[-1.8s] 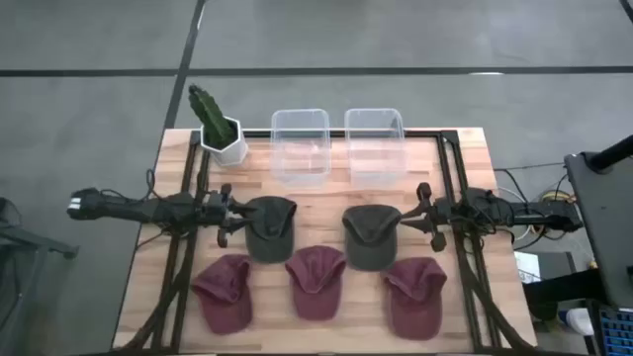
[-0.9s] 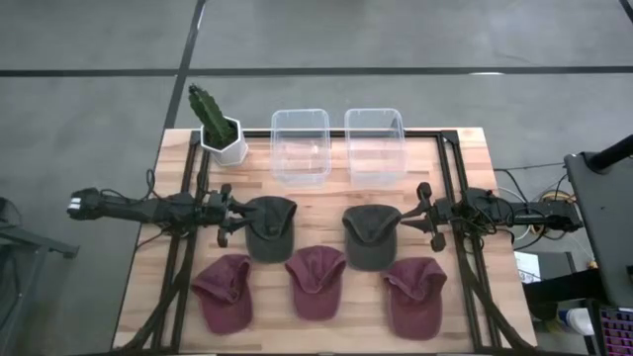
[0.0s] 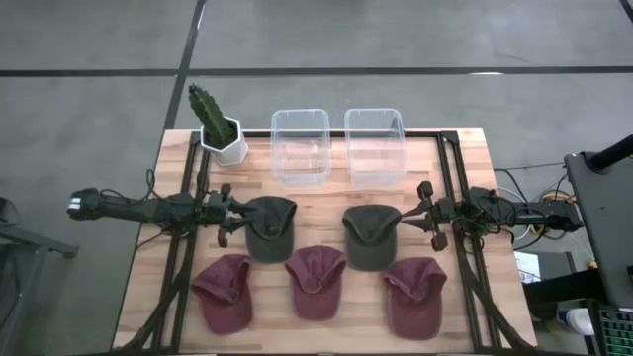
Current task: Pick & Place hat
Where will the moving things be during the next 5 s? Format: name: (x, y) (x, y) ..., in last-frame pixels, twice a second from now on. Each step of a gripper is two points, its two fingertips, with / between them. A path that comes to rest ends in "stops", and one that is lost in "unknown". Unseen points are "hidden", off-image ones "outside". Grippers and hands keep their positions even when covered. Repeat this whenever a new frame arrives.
robot's right gripper: (402, 222)/(401, 218) (407, 217)/(406, 213) (396, 225)/(395, 222) (386, 228)/(385, 225) (405, 225)/(406, 222) (406, 228)/(408, 220) (405, 235)/(411, 224) (399, 237)/(408, 227) (393, 237)/(402, 228) (387, 239)/(395, 232) (385, 238)/(393, 233)

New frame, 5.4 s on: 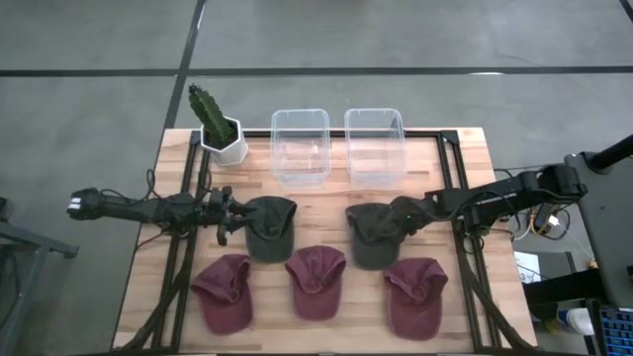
dark gray baseball cap: (374, 235) (369, 235) (360, 222) (343, 199) (323, 180) (312, 172) (315, 171) (315, 172) (313, 174) (310, 177) (308, 179)
robot's left gripper: (256, 213)/(256, 220) (256, 213)/(256, 220) (256, 212)/(256, 218) (256, 209)/(255, 215) (261, 203)/(260, 211) (281, 204)/(281, 214) (282, 201)/(283, 210) (281, 194)/(283, 204) (280, 189)/(283, 198) (286, 191)/(289, 200) (287, 187)/(291, 196)
robot's right gripper: (388, 235)/(390, 234) (384, 233)/(384, 233) (374, 222)/(374, 222) (360, 195)/(360, 195) (340, 186)/(340, 186) (330, 177)/(330, 177) (337, 177)/(337, 177) (336, 179)/(336, 179) (333, 181)/(333, 181) (329, 184)/(329, 184) (327, 187)/(327, 187)

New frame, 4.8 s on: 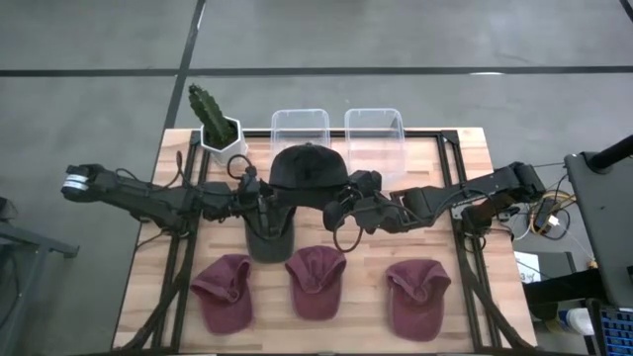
dark gray baseball cap: (309, 178) (306, 180) (305, 179) (304, 176) (300, 156) (304, 129) (309, 121) (304, 126) (300, 132) (300, 137) (302, 140)
robot's left gripper: (287, 188)/(290, 198) (289, 188)/(291, 195) (293, 191)/(293, 191) (291, 186)/(291, 187) (284, 167)/(284, 167) (291, 143)/(291, 143) (294, 138)/(294, 138) (289, 144)/(289, 144) (286, 146)/(286, 146) (287, 148)/(288, 148) (289, 151)/(289, 151)
robot's right gripper: (328, 185)/(328, 185) (327, 189)/(327, 188) (325, 192)/(325, 192) (330, 200)/(334, 196) (343, 200)/(349, 193) (351, 202)/(355, 196) (363, 203)/(366, 195) (377, 200)/(379, 191) stops

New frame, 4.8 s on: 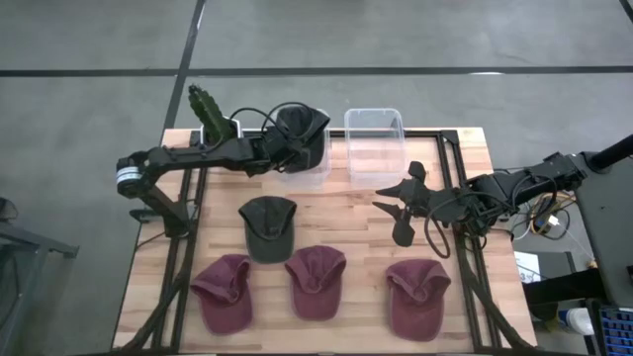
dark gray baseball cap: (302, 139) (303, 140) (302, 142) (301, 142) (301, 146) (301, 152) stops
robot's left gripper: (288, 150)/(289, 150) (289, 151)/(289, 151) (288, 150)/(290, 151) (286, 149)/(291, 152) (282, 148)/(287, 151) (277, 138)/(283, 141) (290, 157)/(294, 161) (268, 197)/(274, 201) (249, 214)/(255, 217) (234, 216)/(241, 219) (241, 218)/(247, 219)

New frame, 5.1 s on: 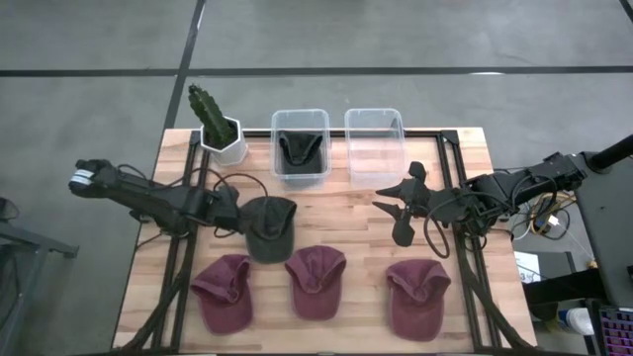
dark gray baseball cap: (269, 228) (269, 228) (269, 228) (270, 228) (271, 228) (269, 228) (268, 229) (269, 229) (266, 226) (264, 223) (269, 203)
robot's left gripper: (239, 218)/(245, 219) (240, 219)/(246, 220) (239, 219)/(250, 220) (243, 216)/(256, 218) (247, 221)/(261, 222) (246, 224)/(258, 225) (252, 223)/(252, 223) (253, 220)/(253, 220) (253, 216)/(253, 216) (246, 215)/(246, 215) (255, 194)/(255, 194)

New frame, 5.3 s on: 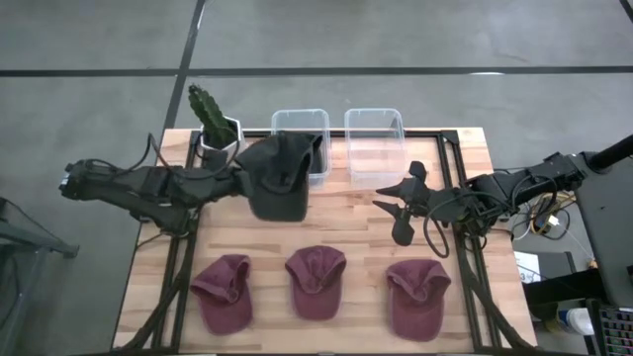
dark gray baseball cap: (279, 176) (293, 139) (299, 120) (303, 125) (304, 132) (304, 136) (304, 140) (305, 142) stops
robot's left gripper: (265, 169)/(265, 169) (280, 135)/(280, 135) (285, 118)/(285, 118) (290, 120)/(290, 120) (288, 127)/(288, 127) (290, 133)/(290, 133) (289, 135)/(290, 136) (290, 137)/(292, 137) (287, 137)/(295, 139) (288, 127)/(296, 130) (285, 141)/(293, 144)

